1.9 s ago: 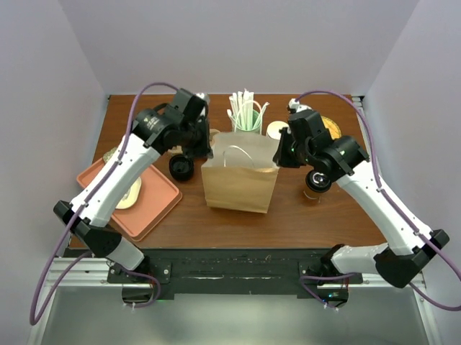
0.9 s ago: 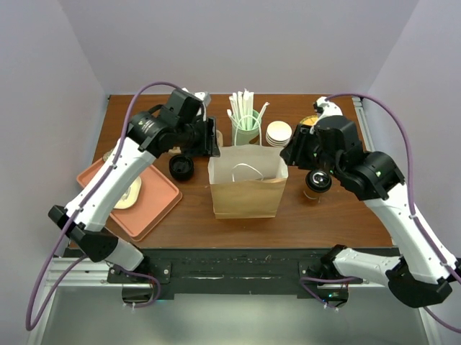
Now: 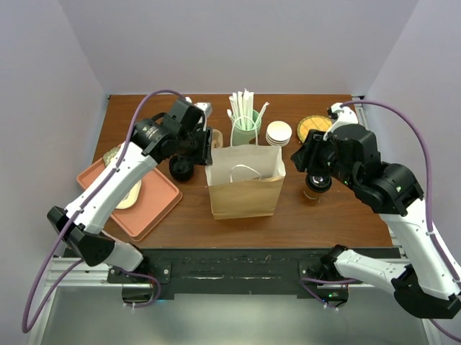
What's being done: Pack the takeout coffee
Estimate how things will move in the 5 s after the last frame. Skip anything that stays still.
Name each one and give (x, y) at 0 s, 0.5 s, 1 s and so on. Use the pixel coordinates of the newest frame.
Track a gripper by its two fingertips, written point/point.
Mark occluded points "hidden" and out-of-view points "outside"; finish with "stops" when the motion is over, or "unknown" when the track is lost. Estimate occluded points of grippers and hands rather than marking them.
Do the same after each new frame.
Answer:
brown paper bag with handles: (245, 182) (240, 189) (238, 198) (237, 205) (232, 216) (227, 236) (225, 243) (225, 243) (225, 243) (225, 243) (224, 233)
cardboard cup carrier: hidden hidden (237, 195) (244, 201) (241, 207) hidden hidden hidden hidden hidden hidden
robot's left gripper: (201, 161)/(210, 162) (214, 161)/(214, 161) (205, 183)/(205, 183) (205, 182)/(207, 183) (201, 168)/(214, 172) (196, 167)/(212, 170) (175, 170)/(192, 169) (171, 179)/(188, 177) (173, 186)/(189, 185) (173, 185)/(189, 184) (172, 179)/(189, 179)
robot's right gripper: (292, 156)/(304, 157) (296, 156)/(309, 157) (299, 167)/(312, 167) (298, 166)/(311, 166) (300, 160)/(313, 162) (276, 187)/(287, 186) (245, 242)/(254, 233) (223, 310)/(234, 286) (198, 324)/(207, 300) (188, 306)/(196, 290) (197, 274)/(197, 274)

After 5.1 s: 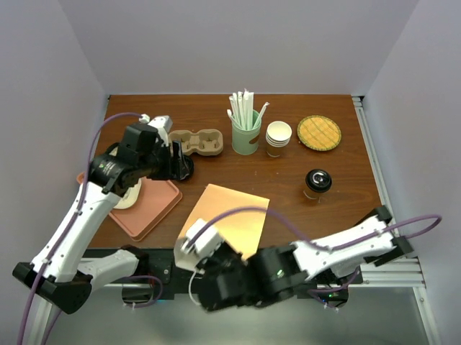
brown paper bag with handles: (223, 230) (233, 209) (234, 204) (235, 205) (235, 200) (235, 194) (235, 189) (235, 184) (237, 177) (242, 156) (243, 155)
cardboard cup carrier: hidden (237, 203) (237, 203) (238, 203) (237, 202) (235, 200) (233, 199) hidden hidden hidden (250, 159)
robot's left gripper: (169, 171)/(187, 171) (178, 178)/(194, 181) (182, 191)/(195, 195) (195, 198)/(200, 200) (203, 198)/(203, 198) (199, 191)/(199, 191) (198, 190)/(198, 190) (202, 185)/(202, 185) (202, 183)/(202, 183) (204, 171)/(204, 171) (210, 150)/(210, 150)
robot's right gripper: (205, 247)/(205, 247) (229, 206)/(229, 206) (226, 201)/(226, 201) (226, 201)/(226, 201) (231, 187)/(242, 181) (262, 187)/(278, 186) (271, 175)/(288, 174) (266, 168)/(274, 167) (264, 154)/(278, 153) (266, 150)/(266, 150) (274, 136)/(274, 136)

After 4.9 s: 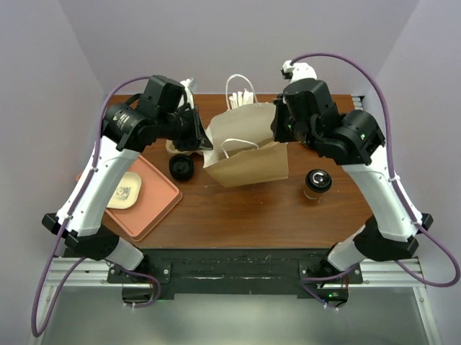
brown paper bag with handles: (246, 144) (236, 183) (241, 177) (245, 170) (239, 185) (234, 207) (228, 216) (224, 220) stops
cardboard cup carrier: (250, 159) hidden hidden (235, 182) (234, 190) (239, 204) (235, 210) (230, 213) stops
robot's left gripper: (212, 146)/(212, 146) (206, 177)/(206, 177) (207, 172)/(207, 172) (212, 156)/(212, 156) (205, 177)/(205, 177) (198, 194)/(198, 194) (194, 198)/(194, 198) (190, 203)/(190, 203) stops
robot's right gripper: (272, 126)/(272, 126) (271, 165)/(271, 165) (272, 158)/(272, 158) (268, 134)/(280, 133) (289, 125)/(306, 126) (288, 163)/(308, 164) (302, 167)/(328, 173) (310, 171)/(336, 177) (309, 175)/(334, 180) (309, 176)/(332, 181) (311, 178)/(328, 181)

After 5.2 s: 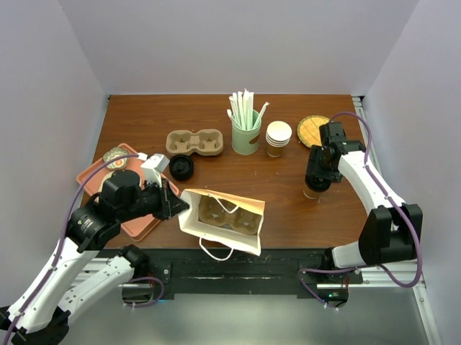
brown paper bag with handles: (222, 221) (224, 209) (225, 199) (224, 196) (223, 193) (226, 193) (227, 189) (229, 185) (231, 185) (232, 188) (229, 190)
cardboard cup carrier: (229, 215) (229, 209) (228, 203) (226, 201) (225, 201) (226, 199) hidden hidden hidden hidden hidden
coffee cup with black lid: (316, 185) (317, 166) (284, 143) (249, 152) (218, 178) (207, 188) (206, 195) hidden hidden hidden hidden
robot's left gripper: (188, 204)/(188, 204) (188, 199)/(188, 199) (189, 193)/(189, 193) (187, 192)/(187, 192) (187, 190)/(187, 190) (190, 187)/(190, 187) (192, 188)/(192, 188) (195, 189)/(195, 189) (199, 189)/(199, 189) stops
robot's right gripper: (311, 177)/(328, 181) (314, 160)/(332, 162) (278, 137)/(297, 132) (265, 153)/(276, 140) (234, 182)/(240, 163) (218, 193)/(225, 170) (212, 204)/(219, 180) (215, 202)/(219, 179) (218, 202)/(222, 179) (231, 206)/(235, 184) (233, 203)/(238, 183)

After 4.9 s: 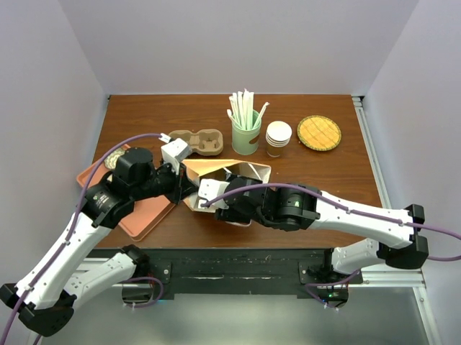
brown paper bag with handles: (228, 189) (234, 192) (233, 199) (237, 200) (240, 198) (242, 197) (244, 199) (246, 204) (248, 206) (244, 203) (243, 201)
robot's left gripper: (199, 187)/(199, 187) (202, 189)/(202, 189) (204, 188)/(204, 188) (199, 191)/(207, 197) (199, 189)/(207, 193) (208, 187)/(208, 187) (207, 203)/(207, 203) (208, 206)/(208, 206) (205, 210)/(211, 215) (210, 207)/(210, 207) (208, 214)/(208, 214)
robot's right gripper: (234, 204)/(240, 183) (218, 201)/(223, 179) (230, 210)/(234, 190) (239, 207)/(244, 188) (240, 209)/(246, 190) (244, 210)/(251, 191) (254, 212)/(260, 194) (260, 214)/(266, 196) (264, 214)/(270, 196) (259, 213)/(262, 195) (259, 210)/(260, 192)

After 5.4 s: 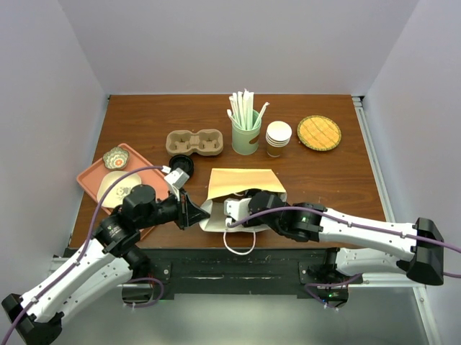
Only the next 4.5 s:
coffee cup with black lid: (251, 196) (250, 195) (249, 194) (248, 193) (246, 189) (246, 188) (246, 189) (245, 188) (245, 188) (249, 190)
robot's right gripper: (259, 203)/(260, 186) (257, 199)/(257, 182) (254, 204)/(252, 187) (254, 202)/(253, 184) (252, 198)/(252, 181) (253, 198)/(252, 180) (251, 205)/(250, 186) (248, 203)/(247, 185) (247, 201)/(246, 184) (253, 199)/(253, 181)

